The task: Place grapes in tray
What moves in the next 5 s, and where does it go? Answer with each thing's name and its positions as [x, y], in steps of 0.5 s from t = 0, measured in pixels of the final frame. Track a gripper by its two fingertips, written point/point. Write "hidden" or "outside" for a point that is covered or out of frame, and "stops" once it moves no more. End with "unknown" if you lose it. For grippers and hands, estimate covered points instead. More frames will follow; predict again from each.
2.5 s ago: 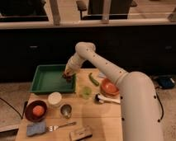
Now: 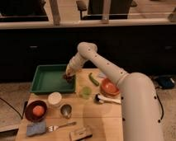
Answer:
bunch of dark red grapes: [68, 78] [68, 78] [68, 78] [68, 80] [67, 83] stops
robot's right gripper: [68, 76]/[67, 76] [68, 77]/[66, 76] [72, 78]/[62, 75] [75, 79]/[59, 74] stops

